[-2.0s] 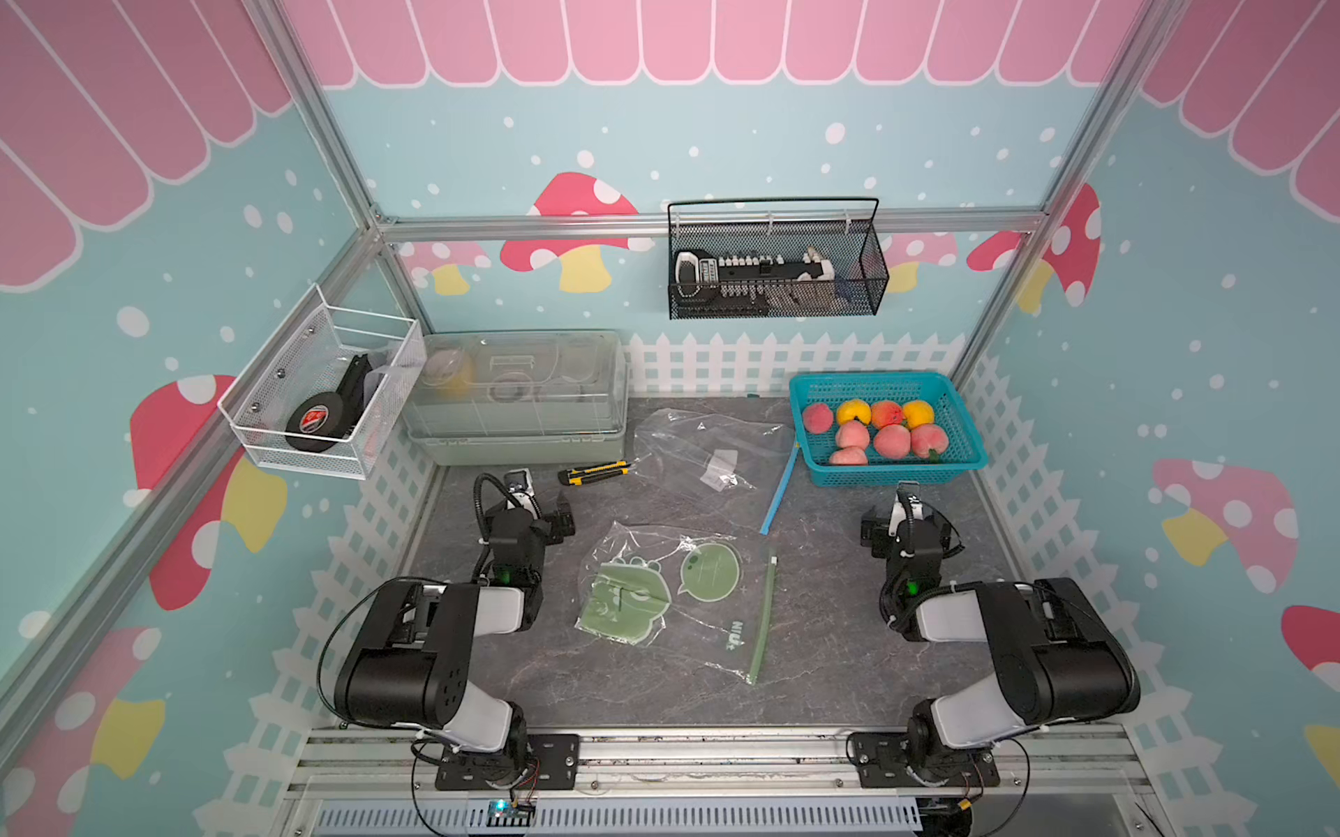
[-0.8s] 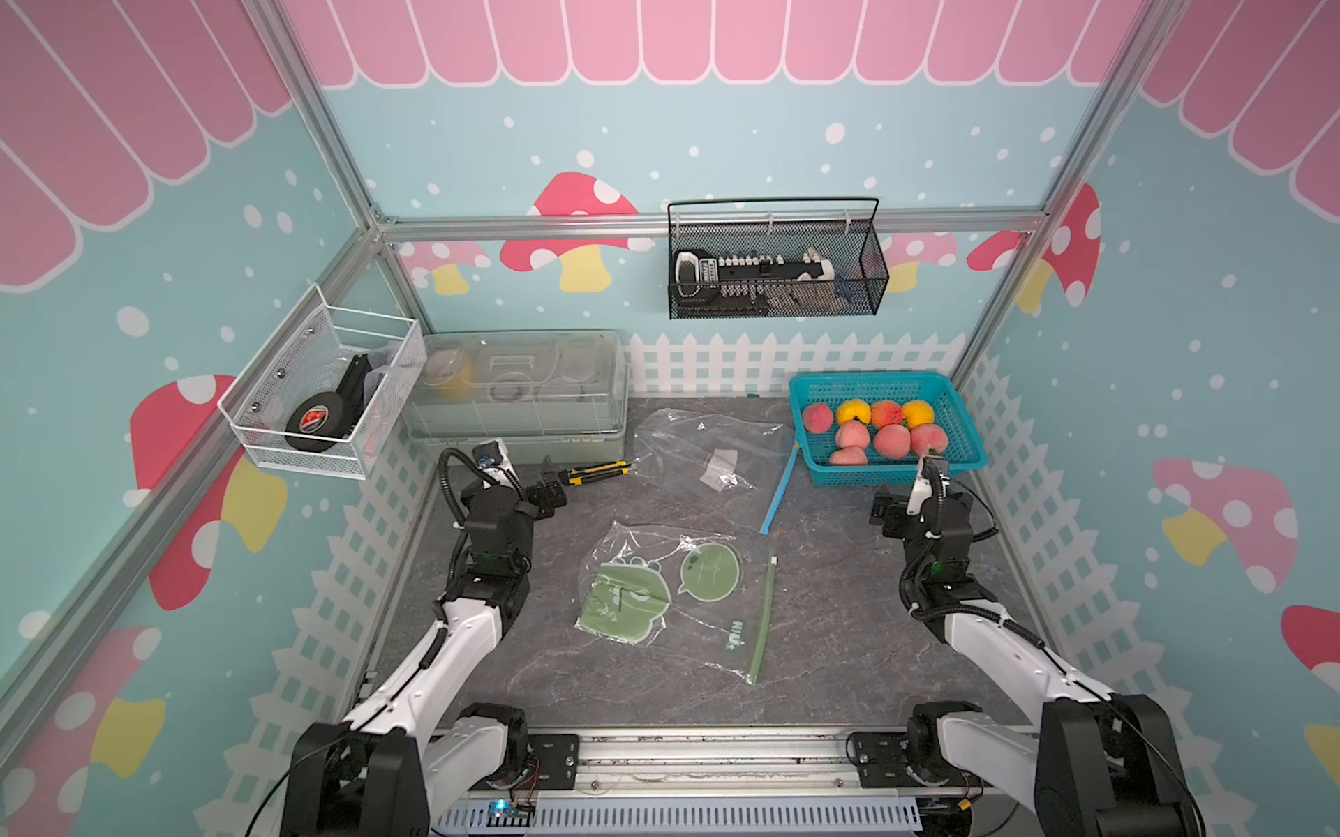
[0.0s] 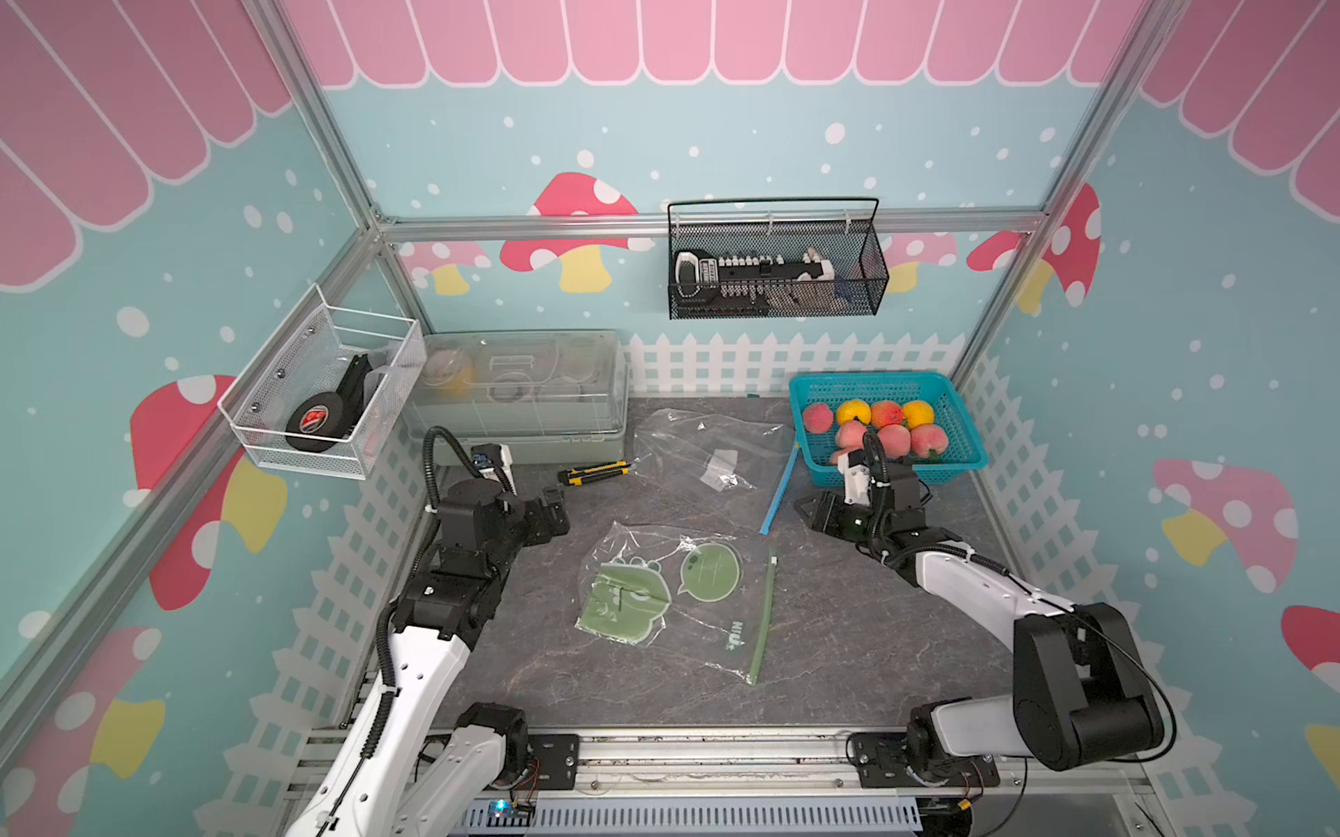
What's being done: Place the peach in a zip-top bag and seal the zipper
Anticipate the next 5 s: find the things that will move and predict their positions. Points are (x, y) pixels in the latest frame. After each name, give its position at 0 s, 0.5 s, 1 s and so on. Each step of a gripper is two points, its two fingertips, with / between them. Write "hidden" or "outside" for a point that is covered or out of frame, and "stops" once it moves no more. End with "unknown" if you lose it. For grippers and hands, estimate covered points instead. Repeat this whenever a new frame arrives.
robot's left gripper: (504, 497)/(562, 489) (495, 500)/(554, 490) (492, 501)/(551, 490) (491, 501)/(549, 490) (494, 501)/(552, 490) (591, 485)/(644, 491) (692, 490)/(729, 504) (712, 498)/(742, 512) (720, 496)/(742, 508) (731, 501)/(733, 502) (723, 490)/(725, 491)
robot's right gripper: (795, 503)/(814, 511) (774, 492)/(785, 498) (772, 488)/(783, 495) (767, 486)/(775, 491) (765, 471)/(765, 471) (756, 476)/(757, 476) (744, 481)/(745, 481) (734, 478)/(735, 478) (733, 477)/(734, 477) (727, 474)/(737, 479) (768, 459)/(792, 465)

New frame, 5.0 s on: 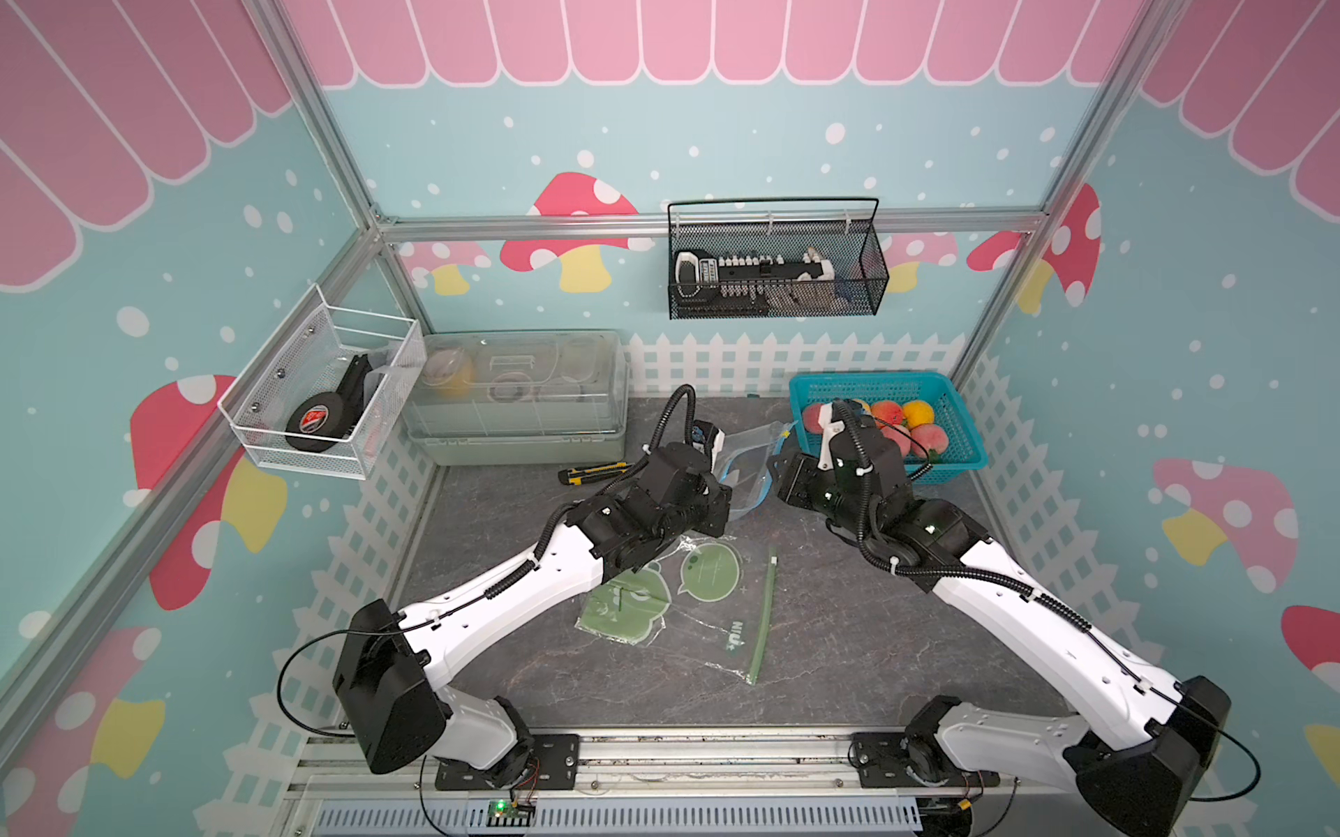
robot's left gripper: (723, 490)/(725, 491) (723, 491)/(724, 491) (699, 473)/(701, 473) (720, 478)/(722, 479) (724, 472)/(726, 472) (720, 481)/(722, 481) stops
robot's right gripper: (770, 460)/(794, 467) (755, 476)/(775, 480) (777, 480)/(790, 483) (744, 478)/(762, 482) (748, 487)/(759, 488) (760, 449)/(786, 446) (825, 437)/(852, 437) (852, 435)/(880, 439) (841, 429)/(874, 434) stops

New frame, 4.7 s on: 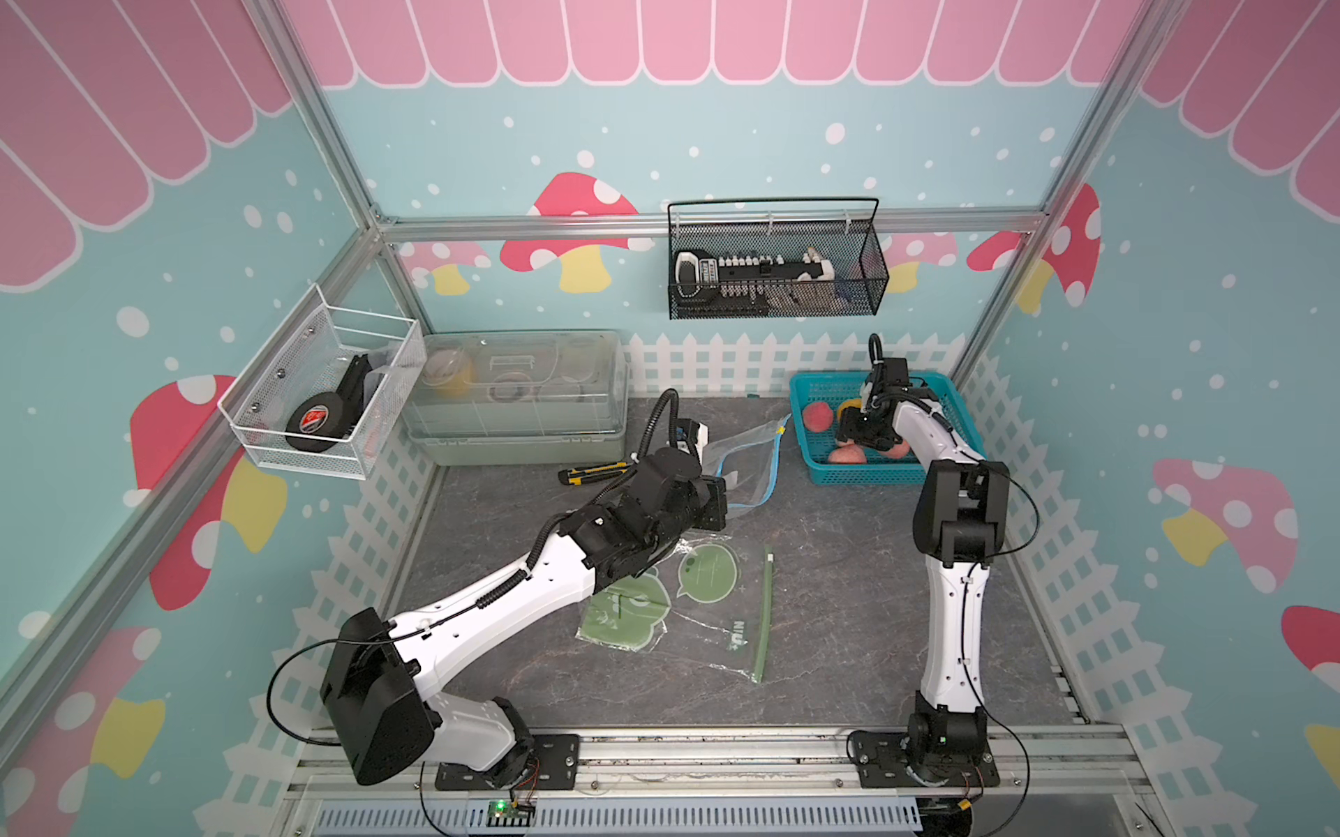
pink peach: (852, 437) (861, 432) (862, 426) (820, 428) (767, 464) (752, 467) (735, 487) hidden hidden hidden hidden
robot's right gripper: (838, 434)/(864, 440) (851, 416)/(878, 422) (856, 419)/(883, 424) (804, 435)/(824, 427) (752, 475)/(768, 463) (742, 478)/(763, 465) (745, 477)/(772, 460) (811, 436)/(854, 431) (845, 433)/(884, 435) (835, 428)/(875, 431) (826, 446)/(864, 449)

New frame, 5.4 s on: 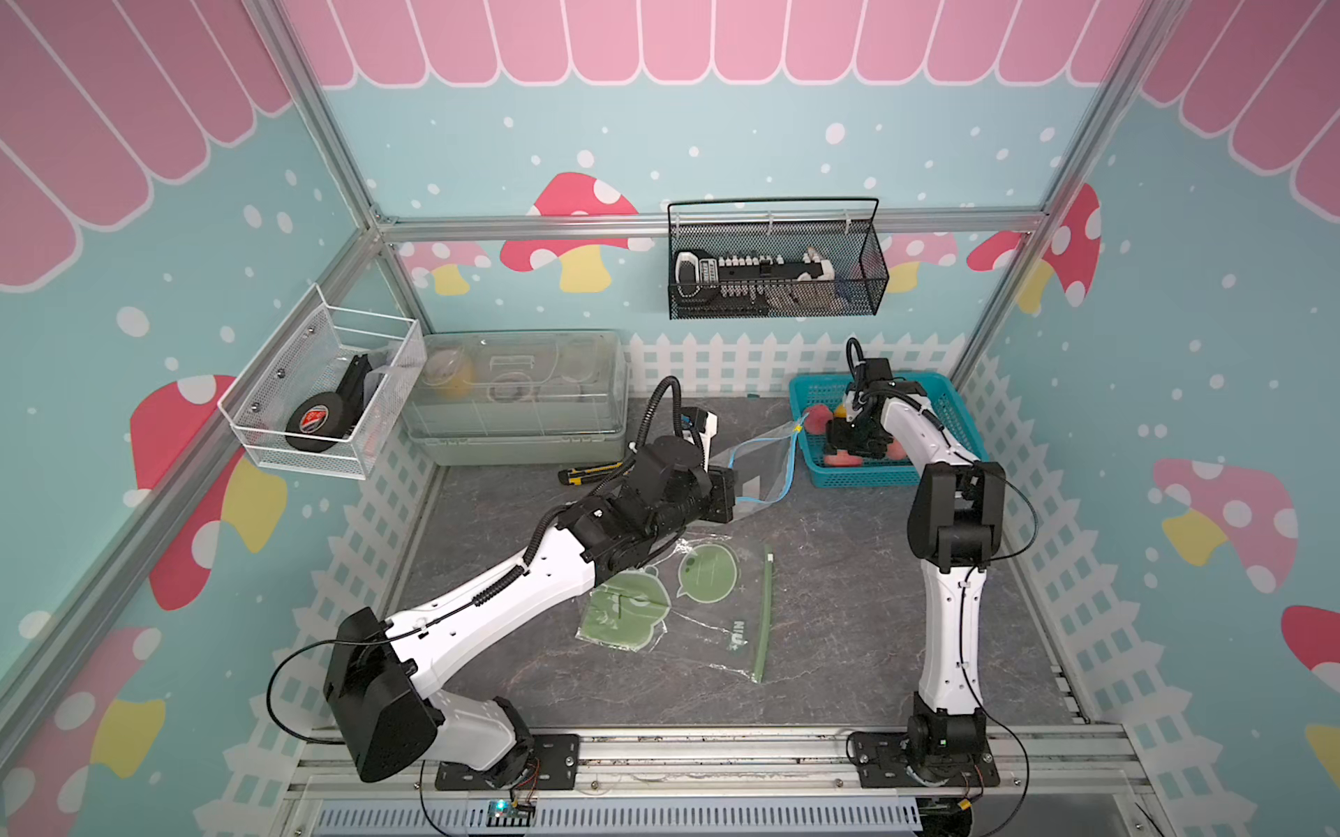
pink peach with green leaf: (842, 454) (848, 448) (852, 429) (813, 442) (768, 462) (768, 476) (747, 487) (731, 495) stops
robot's right gripper: (827, 450)/(857, 453) (835, 440)/(865, 444) (843, 420)/(872, 425) (811, 427)/(834, 422) (758, 463)/(778, 450) (758, 479)/(781, 467) (755, 481)/(784, 466) (814, 452)/(859, 448) (857, 444)/(901, 447) (871, 436)/(912, 441) (871, 438)/(911, 443)

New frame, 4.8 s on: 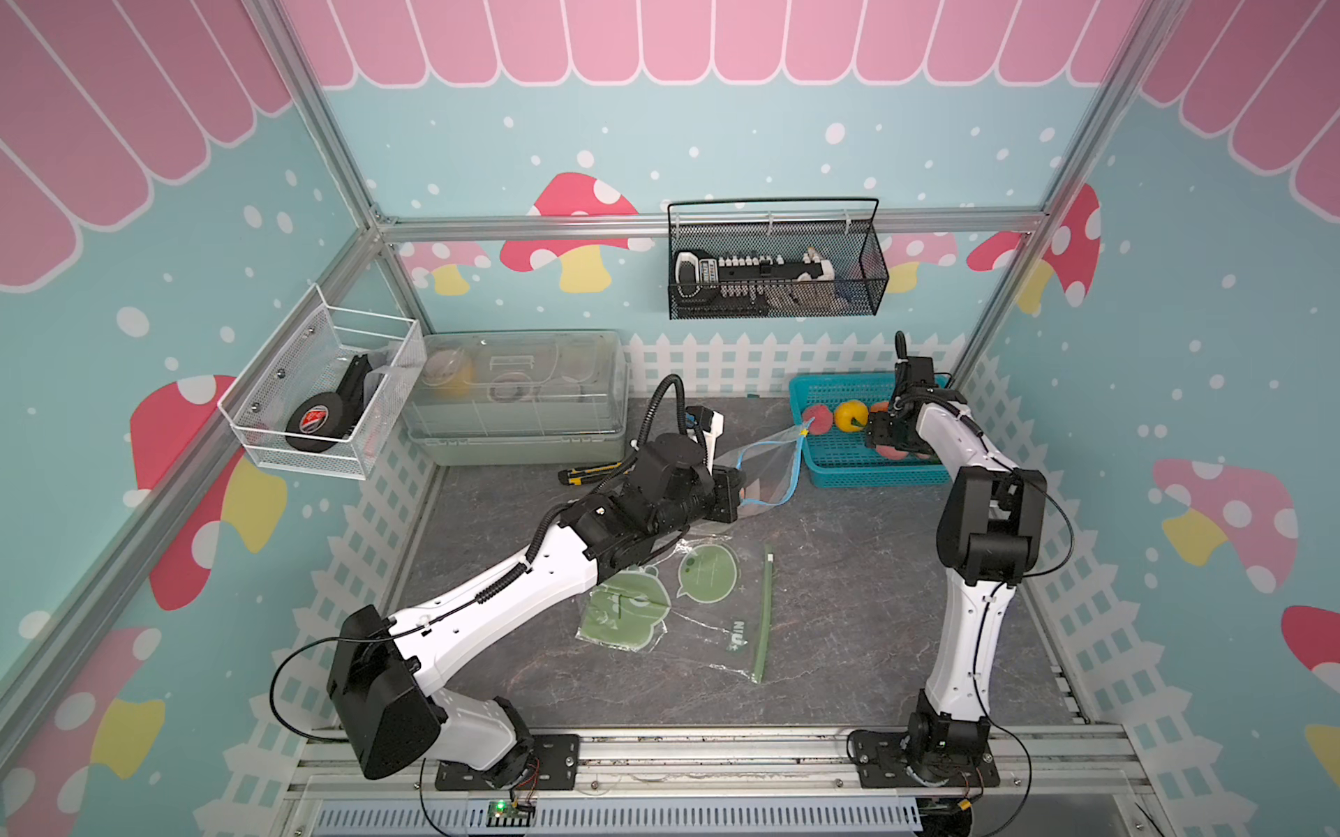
pink peach: (892, 442) (888, 444) (886, 444) (892, 429) (873, 429) (827, 440) (774, 462) (762, 472) (750, 489) stops
robot's right gripper: (874, 439)/(914, 443) (869, 440)/(908, 445) (871, 440)/(901, 445) (878, 420)/(908, 427) (864, 424)/(890, 432) (808, 437)/(829, 435) (761, 463)/(779, 456) (753, 469)/(775, 463) (751, 470)/(778, 460) (812, 446)/(858, 443) (871, 429)/(917, 436)

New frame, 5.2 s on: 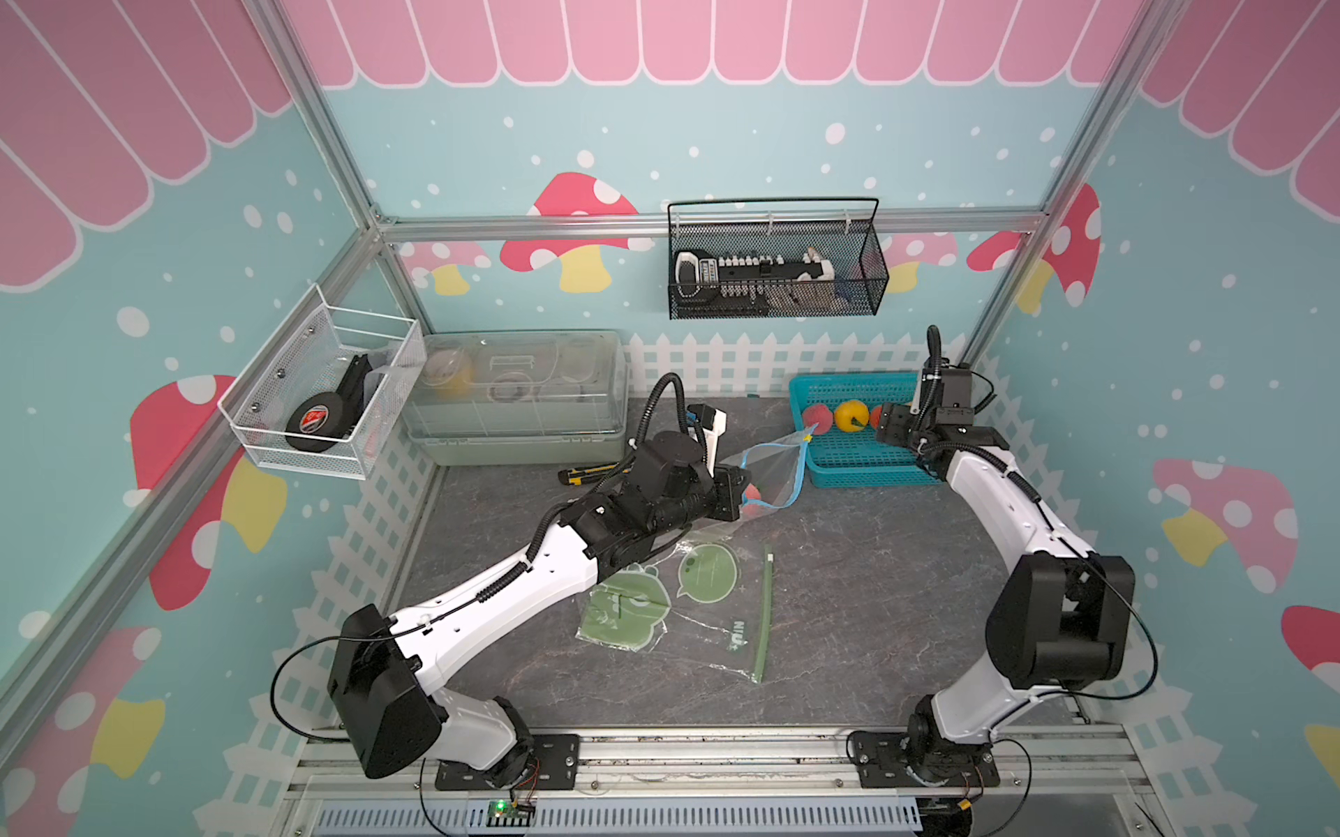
pink peach: hidden hidden (928, 442) (924, 440) (921, 439) (917, 438) (922, 425) (878, 431) (812, 453) (782, 474) (777, 479)
robot's right gripper: (886, 418)/(931, 426) (913, 423)/(953, 433) (911, 432)/(950, 441) (909, 435)/(945, 446) (911, 433)/(941, 443) (909, 431)/(938, 443) (912, 422)/(940, 435) (871, 428)/(896, 432) (796, 466)/(815, 457) (775, 483)/(794, 473) (766, 492)/(794, 478)

